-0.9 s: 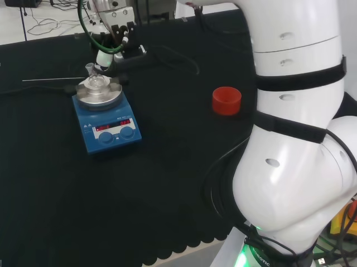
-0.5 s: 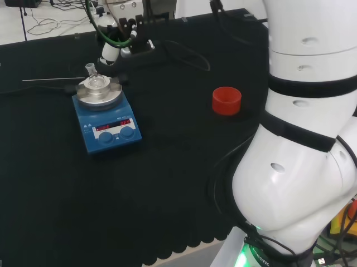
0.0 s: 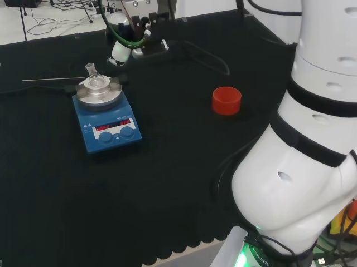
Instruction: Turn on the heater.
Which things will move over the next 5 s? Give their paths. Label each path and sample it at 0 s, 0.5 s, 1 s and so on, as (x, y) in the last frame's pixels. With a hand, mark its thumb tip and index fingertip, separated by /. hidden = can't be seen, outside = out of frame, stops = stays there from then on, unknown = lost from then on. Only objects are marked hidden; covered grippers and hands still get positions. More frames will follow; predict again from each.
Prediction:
white and black robot hand: (114, 65)/(110, 48) (122, 76)/(117, 57) (123, 90)/(116, 71) (126, 101)/(114, 86) (120, 111)/(107, 99) (116, 120)/(103, 110) (117, 128)/(105, 118) (117, 133)/(105, 123) (119, 135)/(106, 126) (119, 138)/(107, 130) (118, 140)/(105, 132)

